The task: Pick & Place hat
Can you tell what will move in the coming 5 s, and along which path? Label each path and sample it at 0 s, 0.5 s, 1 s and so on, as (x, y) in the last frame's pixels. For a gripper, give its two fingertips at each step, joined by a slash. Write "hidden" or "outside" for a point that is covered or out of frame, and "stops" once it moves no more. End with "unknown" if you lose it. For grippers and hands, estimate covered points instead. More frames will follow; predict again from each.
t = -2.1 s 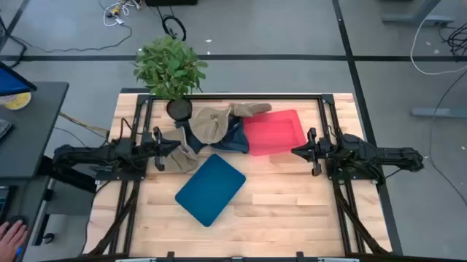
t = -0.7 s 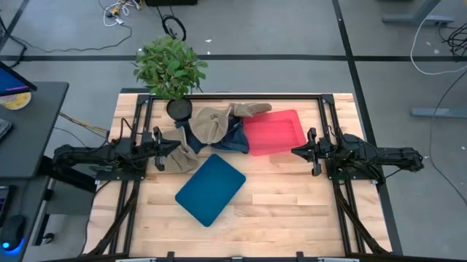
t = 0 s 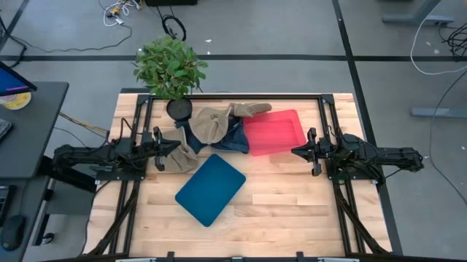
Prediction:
robot's left gripper: (181, 143)/(181, 143) (181, 143)/(181, 143) (181, 144)/(181, 144) (181, 143)/(181, 143) (182, 145)/(182, 145) (179, 147)/(179, 147) (160, 127)/(160, 128) (155, 124)/(155, 125) (172, 122)/(172, 123) (187, 122)/(187, 123) (188, 121)/(188, 122)
robot's right gripper: (291, 152)/(291, 150) (291, 152)/(291, 150) (291, 152)/(291, 150) (291, 150)/(291, 149) (292, 139)/(292, 139) (301, 121)/(301, 118) (287, 111)/(290, 105) (273, 105)/(278, 98) (266, 100)/(270, 92) (260, 107)/(262, 99) (260, 109)/(261, 101)

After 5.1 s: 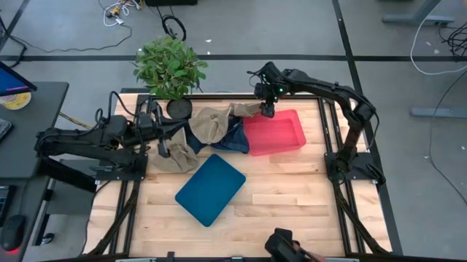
beige baseball cap: (249, 110) (247, 107) (245, 88) (243, 84) (238, 101) (229, 114) (220, 128) (215, 132) (214, 132) (206, 142) (194, 159)
robot's left gripper: (188, 121)/(188, 122) (188, 121)/(188, 122) (188, 121)/(188, 122) (188, 121)/(188, 122) (183, 115)/(184, 116) (180, 112)/(179, 121) (185, 117)/(179, 132) (195, 123)/(191, 137) (196, 131)/(191, 141) (194, 136)/(194, 137) (192, 150)/(192, 150)
robot's right gripper: (260, 109)/(261, 101) (259, 105)/(259, 104) (260, 86)/(260, 86) (262, 84)/(262, 84) (267, 102)/(267, 102) (255, 116)/(255, 116) (245, 123)/(244, 123) (239, 129)/(239, 128) (238, 128)/(238, 128) (240, 128)/(236, 126) (261, 137)/(253, 133)

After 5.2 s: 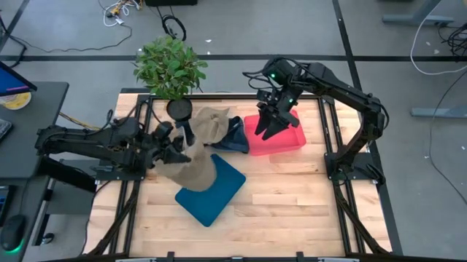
beige baseball cap: (189, 166) (186, 172) (209, 168) (222, 162) (204, 191) (203, 200) (207, 203) (207, 202) (209, 195) (212, 191) (213, 188)
robot's left gripper: (192, 160)/(192, 160) (192, 168)/(191, 168) (208, 167)/(207, 168) (213, 169)/(212, 170) (199, 187)/(198, 188) (194, 197)/(193, 198) (200, 202)/(199, 203) (201, 201)/(200, 201) (207, 189)/(207, 189) (216, 182)/(215, 182) (219, 169)/(218, 170)

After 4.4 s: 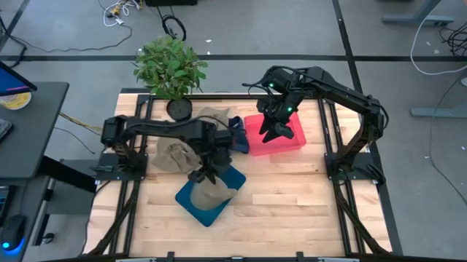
beige baseball cap: (212, 192) (213, 188) (214, 186) (215, 186) (215, 186) (215, 186) stops
robot's left gripper: (215, 183)/(214, 184) (219, 171)/(219, 171) (214, 168)/(214, 169) (223, 170)/(223, 170) (224, 169)/(224, 170) (225, 169)/(224, 172) (229, 165)/(224, 173) (230, 151)/(224, 163) (223, 128)/(221, 143) (205, 130)/(206, 135) (195, 126)/(195, 127)
robot's right gripper: (264, 143)/(261, 135) (264, 143)/(261, 136) (264, 143)/(261, 136) (264, 143)/(260, 135) (263, 143)/(260, 135) (263, 143)/(260, 135) (263, 143)/(260, 135) (264, 142)/(261, 134) (270, 131)/(268, 121) (282, 114)/(283, 105) (269, 121)/(271, 115)

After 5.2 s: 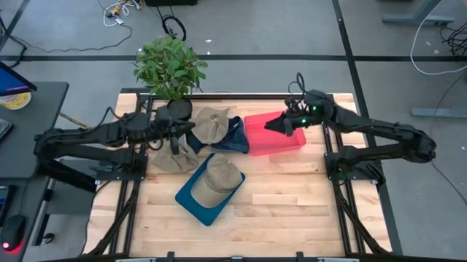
beige baseball cap: (174, 151) (174, 151) (174, 151) (174, 151) (174, 151) (174, 151) (174, 151) (172, 151) (180, 145) (193, 143) (207, 145)
robot's left gripper: (195, 124)/(195, 125) (199, 129)/(199, 129) (198, 126)/(199, 126) (198, 133)/(199, 142) (193, 145)/(187, 155) (198, 152)/(190, 160) (193, 148)/(186, 156) (188, 149)/(187, 150) (183, 142)/(182, 142) (194, 120)/(193, 121) (202, 124)/(202, 125)

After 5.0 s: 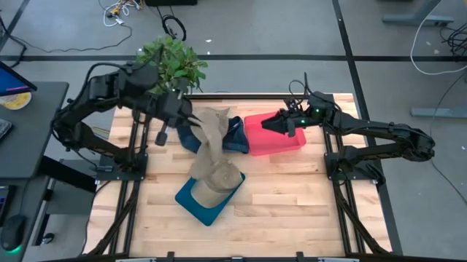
beige baseball cap: (207, 145) (213, 157) (229, 142) (231, 141) (232, 140) (233, 140) (238, 122) (258, 95) (280, 64) (304, 48) (290, 53)
robot's left gripper: (202, 124)/(202, 125) (207, 136)/(206, 136) (221, 124)/(220, 125) (223, 122)/(223, 123) (225, 120)/(225, 121) (228, 118)/(227, 119) (229, 91)/(228, 103) (197, 59)/(201, 80) (194, 34)/(202, 55) (222, 38)/(231, 58) (235, 48)/(242, 71)
robot's right gripper: (262, 126)/(261, 123) (269, 126)/(263, 122) (273, 131)/(264, 127) (274, 128)/(262, 121) (263, 134)/(252, 128) (258, 136)/(256, 134) (262, 136)/(262, 135) (282, 120)/(282, 119) (303, 86)/(303, 85) (321, 78)/(320, 78) (310, 80)/(310, 80)

